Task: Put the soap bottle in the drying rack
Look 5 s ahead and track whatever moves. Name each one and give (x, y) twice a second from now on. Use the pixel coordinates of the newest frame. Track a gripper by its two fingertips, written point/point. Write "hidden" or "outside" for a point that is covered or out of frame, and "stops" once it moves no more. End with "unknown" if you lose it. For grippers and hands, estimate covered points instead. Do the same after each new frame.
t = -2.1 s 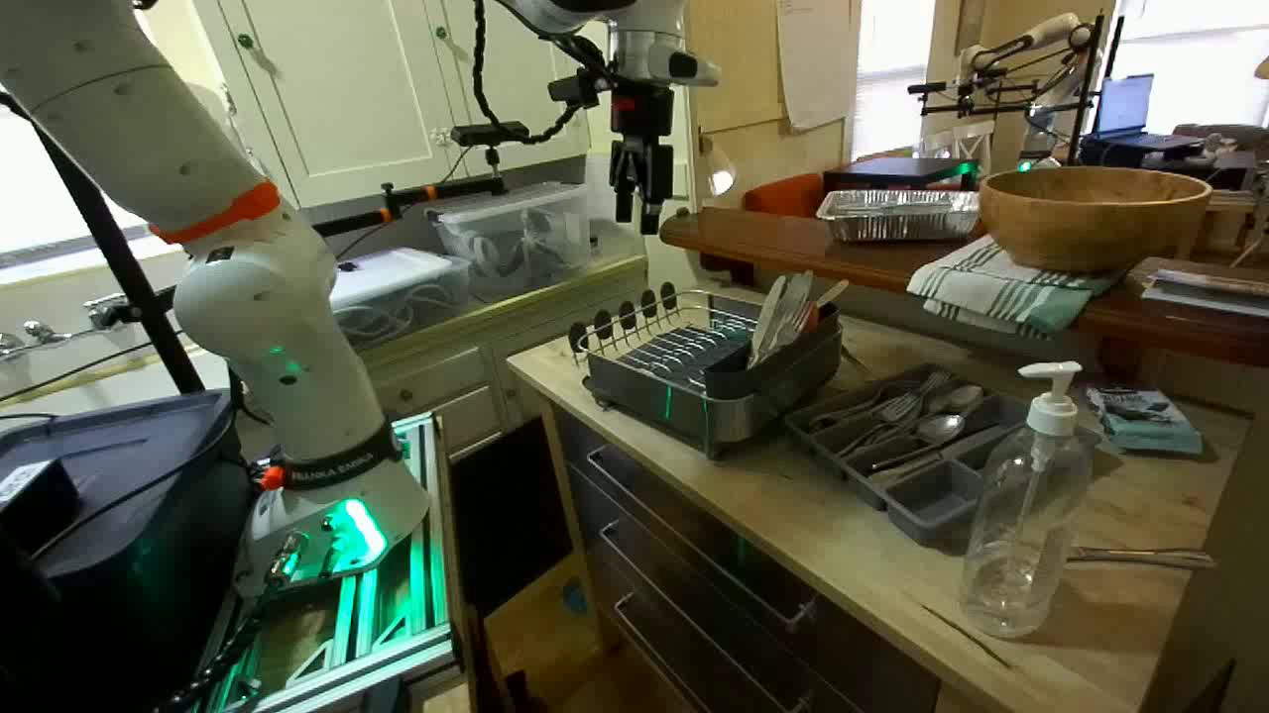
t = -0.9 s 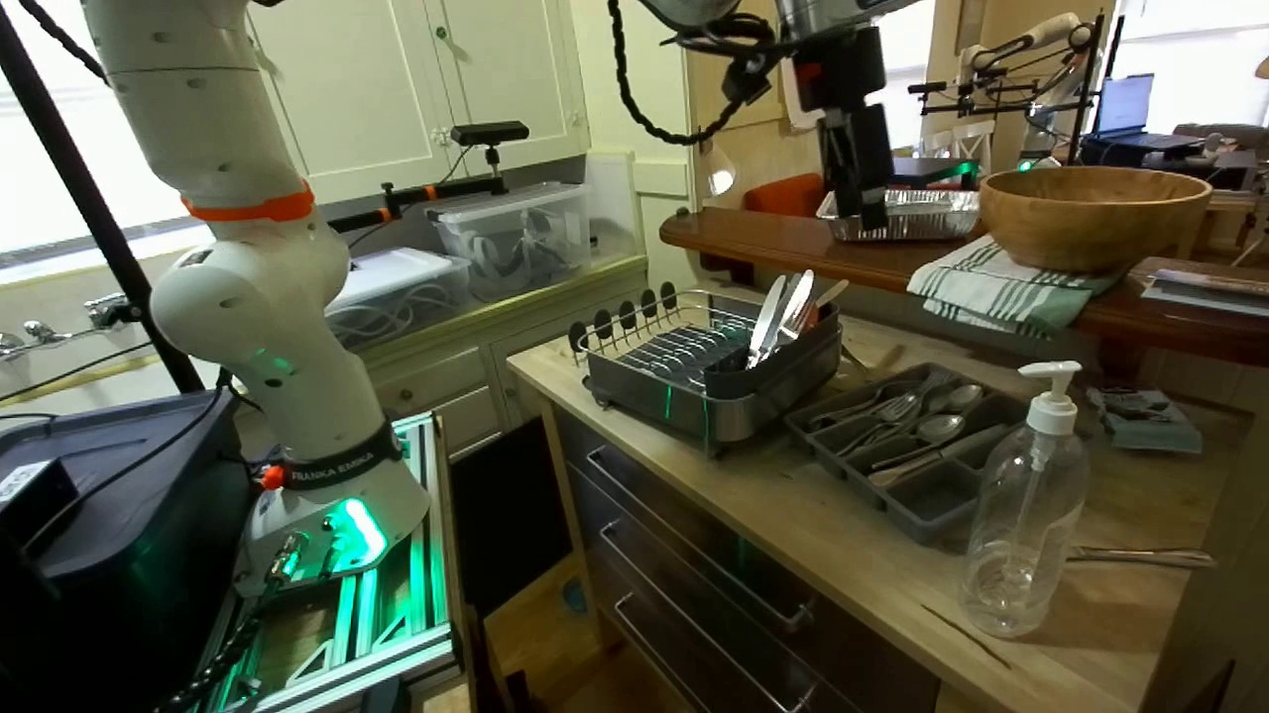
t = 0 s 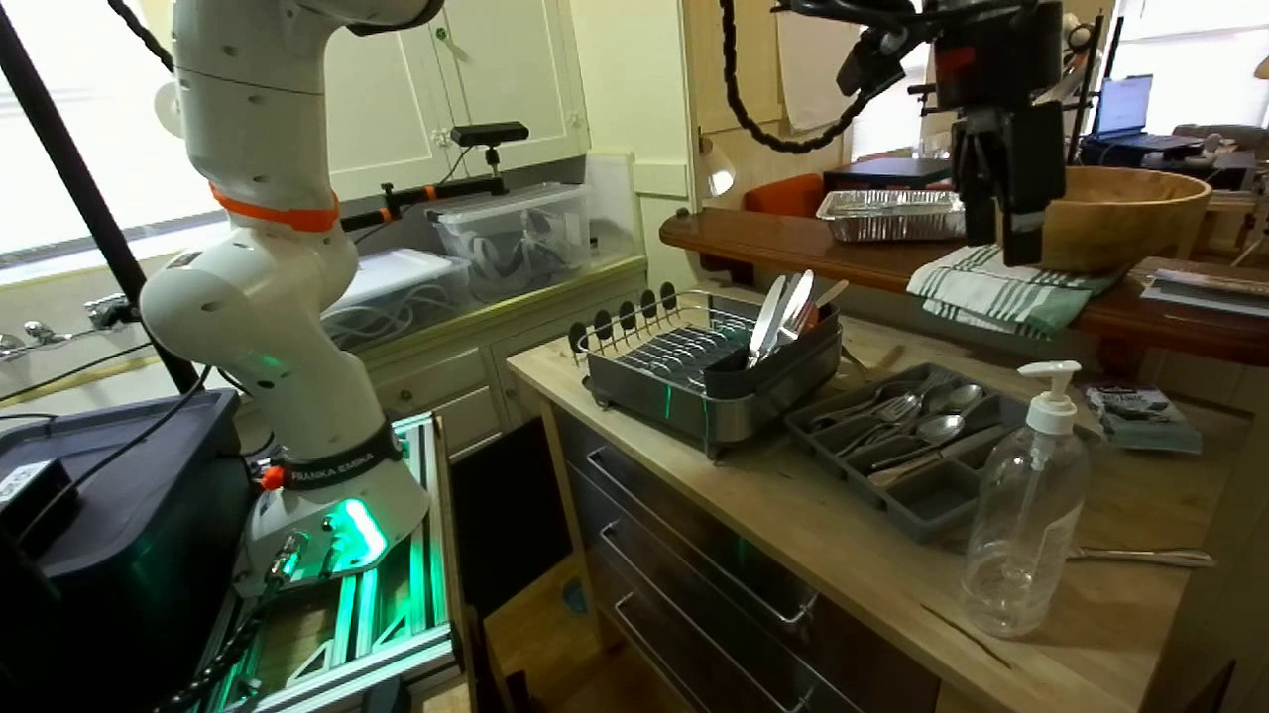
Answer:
gripper: (1026, 264)/(985, 248) (1036, 356)/(990, 319) (1024, 397)/(986, 348) (1042, 410)/(1004, 360) (1060, 430)/(1013, 371) (1074, 447)/(1030, 389) (1079, 428)/(1062, 408) (1130, 438)/(1086, 395) (1161, 453)/(1088, 396) (1111, 446)/(1050, 397) (1070, 437)/(1022, 392)

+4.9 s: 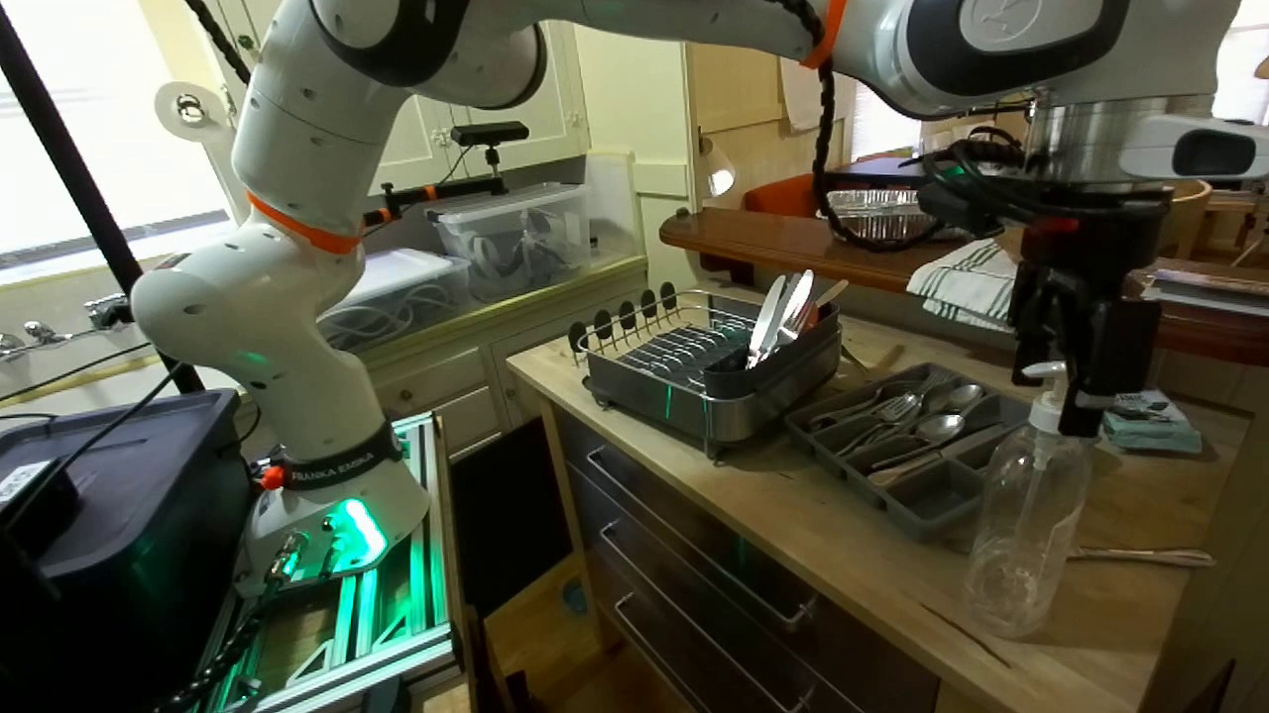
clear soap pump bottle: (1029, 511) (1029, 511) (1029, 511) (1029, 511) (1029, 511) (1029, 511) (1029, 511) (1038, 503) (1049, 469) (963, 339) (896, 220)
gripper: (1079, 436)/(1029, 390) (1035, 445)/(997, 396) (1013, 445)/(985, 396) (1033, 442)/(1001, 387) (1039, 440)/(1005, 385) (1053, 443)/(1017, 387) (1062, 453)/(1034, 410) (1069, 440)/(1053, 417) (1082, 403)/(1065, 383) (1002, 255)/(988, 243) (926, 121)/(909, 120)

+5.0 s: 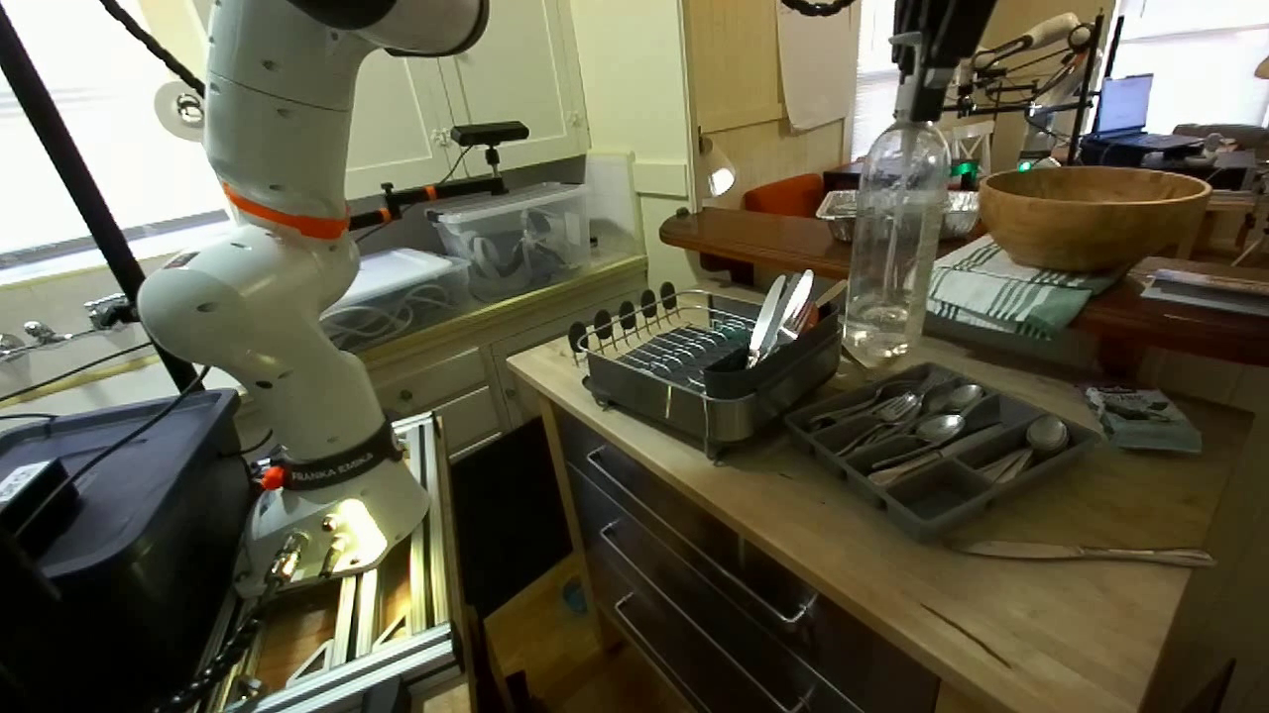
clear soap pump bottle: (896, 220) (839, 175) (832, 178) (796, 163) (727, 147) (673, 162) (660, 199) (653, 225) (652, 240) (661, 247) (670, 257)
gripper: (926, 121)/(909, 120) (859, 88)/(845, 89) (858, 94)/(843, 95) (814, 85)/(795, 86) (738, 72)/(716, 73) (681, 110)/(659, 109) (670, 153)/(648, 150) (669, 192)/(649, 189) (671, 198)/(652, 194) (680, 202)/(663, 201) (678, 211)/(667, 212)

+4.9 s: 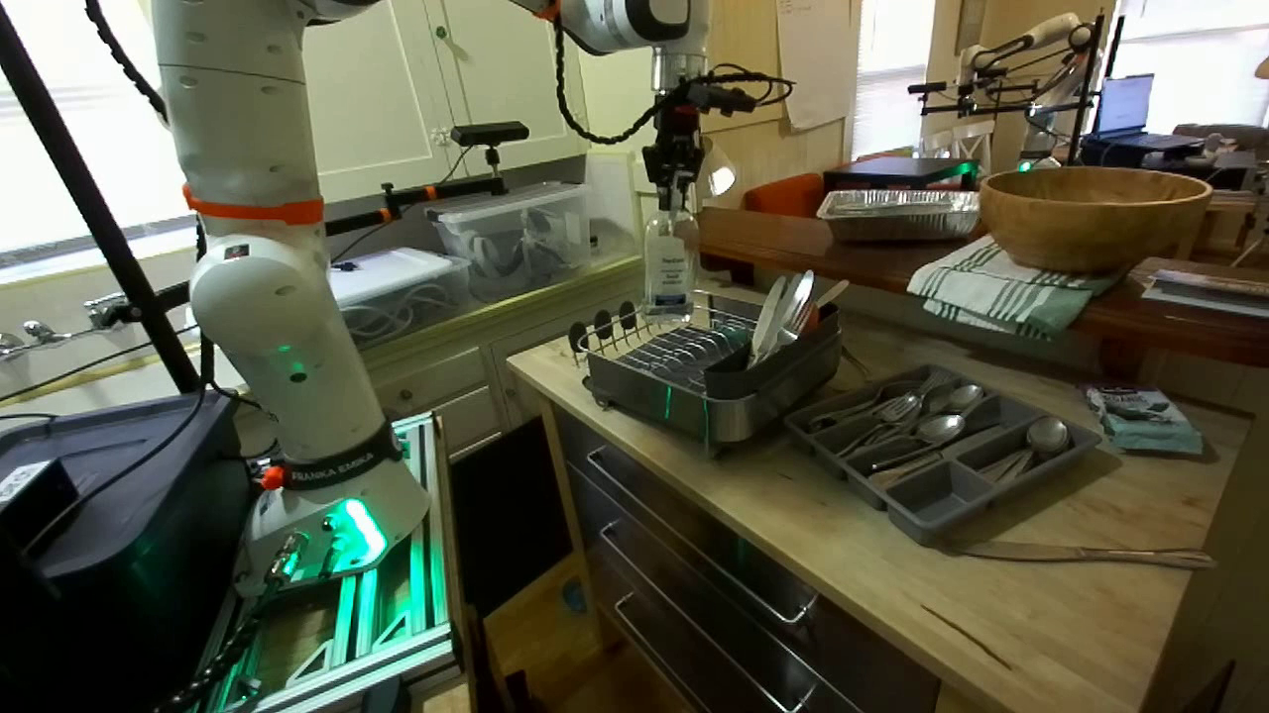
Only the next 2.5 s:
clear soap pump bottle: (670, 255) (666, 270) (660, 281) stops
gripper: (679, 209)/(667, 211) (672, 222)/(667, 224) (663, 233)/(662, 235) (667, 238)/(665, 241) (670, 198)/(647, 198) (687, 128)/(647, 133)

